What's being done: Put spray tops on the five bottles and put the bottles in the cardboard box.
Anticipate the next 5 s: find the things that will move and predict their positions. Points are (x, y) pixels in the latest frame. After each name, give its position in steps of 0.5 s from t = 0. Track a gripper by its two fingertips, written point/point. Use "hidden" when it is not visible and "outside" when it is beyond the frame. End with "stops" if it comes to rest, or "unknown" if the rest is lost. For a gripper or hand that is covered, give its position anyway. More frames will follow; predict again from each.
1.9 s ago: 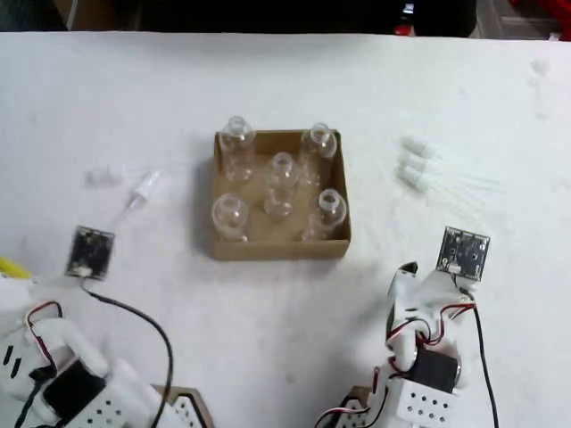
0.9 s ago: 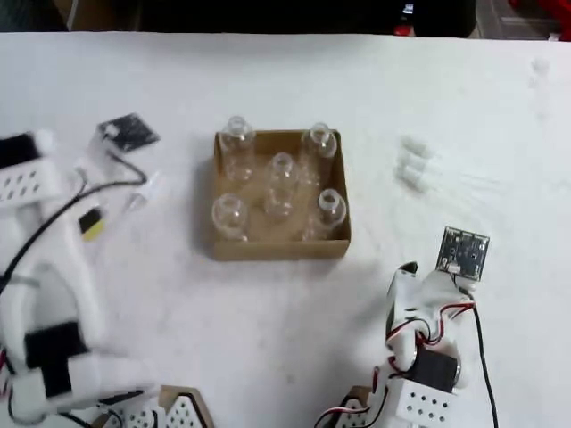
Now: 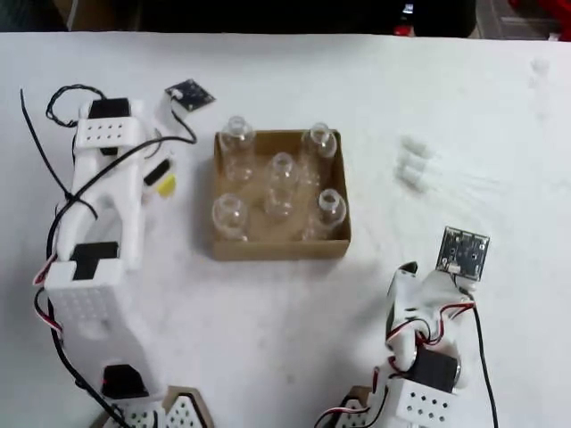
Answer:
white spray top with tube: (140, 193) (140, 193) (140, 193) (140, 193) (140, 193) (140, 193) (139, 193) (137, 193) hidden hidden (134, 104)
left gripper: (142, 184)/(163, 197) (141, 184)/(164, 197) (140, 184)/(165, 198) (138, 181)/(159, 194) (138, 180)/(154, 192) (139, 186)/(155, 198) (139, 188)/(156, 201) (138, 175)/(155, 187) (142, 163)/(161, 176) (117, 135)/(142, 140) (125, 86)/(156, 87)

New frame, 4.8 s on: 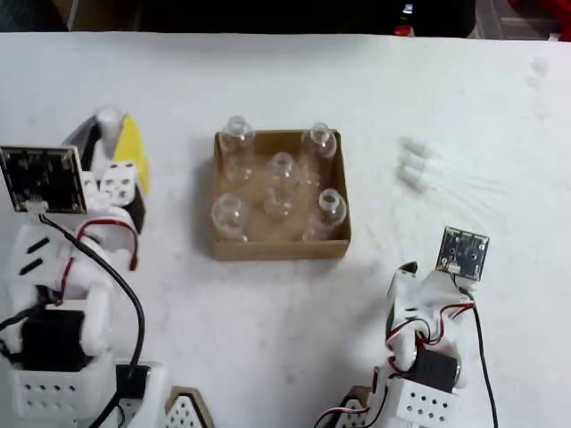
white spray top with tube: (109, 125) (172, 76) (237, 37) (239, 25) (230, 25) (234, 29) (239, 44) (238, 73) (237, 97) (236, 112) (234, 120)
left gripper: (98, 115)/(128, 114) (164, 52)/(196, 56) (229, 15)/(257, 22) (233, 3)/(259, 9) (223, 4)/(248, 8) (227, 8)/(251, 14) (232, 26)/(256, 33) (232, 58)/(255, 63) (230, 84)/(252, 87) (228, 98)/(252, 101) (226, 105)/(250, 107)

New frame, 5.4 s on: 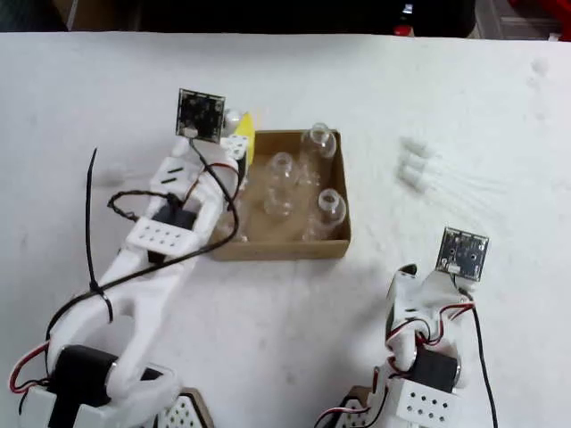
white spray top with tube: (233, 126) (228, 133) (226, 136) (231, 134) (234, 134) (234, 136) stops
left gripper: (225, 110)/(248, 111) (225, 112)/(242, 114) (226, 112)/(239, 114) (226, 115)/(250, 117) (195, 116)/(229, 119) (144, 115)/(182, 117) (92, 114)/(135, 116) (72, 169)/(104, 172) (81, 195)/(106, 178) (90, 186)/(111, 161) (97, 173)/(112, 146)

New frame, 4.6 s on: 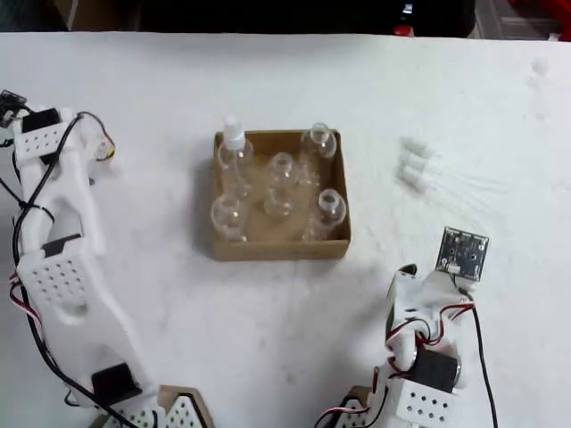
left gripper: (92, 183)/(112, 157) (98, 170)/(112, 143) (104, 193)/(124, 169) (98, 191)/(116, 167) (98, 191)/(116, 167) (97, 191)/(109, 172) (95, 188)/(105, 171) (93, 185)/(101, 168) (98, 190)/(119, 169) (100, 191)/(125, 169) (104, 192)/(128, 167)

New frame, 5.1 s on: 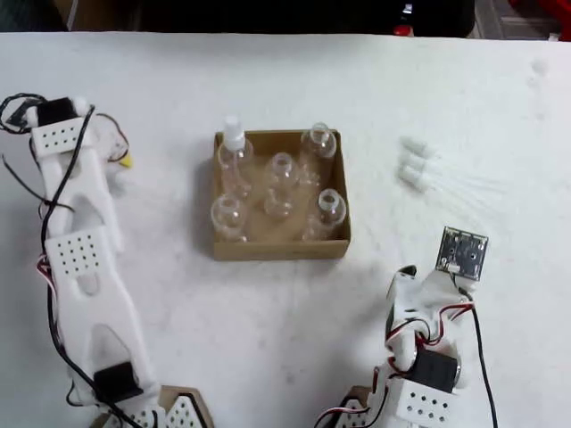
white spray top with tube: (118, 183) (118, 186) (118, 189) (116, 191) (106, 192) (95, 192) hidden hidden (106, 131) (170, 121) (200, 112)
left gripper: (105, 192)/(129, 167) (106, 192)/(126, 172) (108, 193)/(122, 177) (107, 194)/(119, 180) (99, 196)/(110, 183) (75, 168)/(88, 154) (65, 125)/(84, 114) (82, 128)/(107, 124) (96, 134)/(127, 130) (158, 112)/(188, 117) (189, 102)/(217, 107)

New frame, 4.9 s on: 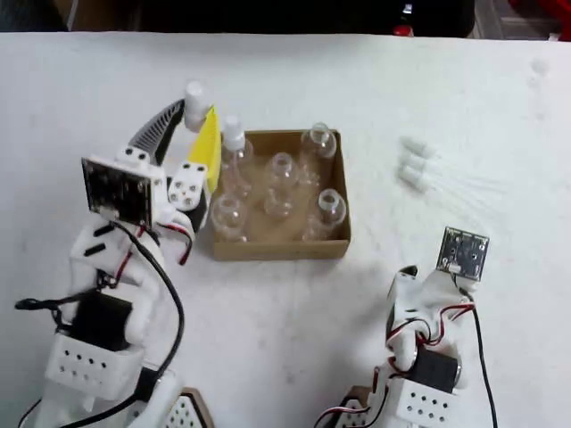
white spray top with tube: (196, 110) (214, 120) (225, 128) (230, 141) (236, 162) (228, 190) (229, 190) (227, 190) (224, 187) (221, 199) (221, 204)
left gripper: (186, 100)/(213, 105) (203, 109)/(231, 116) (215, 116)/(241, 124) (220, 131)/(245, 138) (227, 153)/(252, 160) (214, 156)/(252, 165) (221, 165)/(256, 174) (223, 165)/(243, 170) (218, 165)/(237, 168) (212, 179)/(232, 182) (213, 185)/(232, 188)

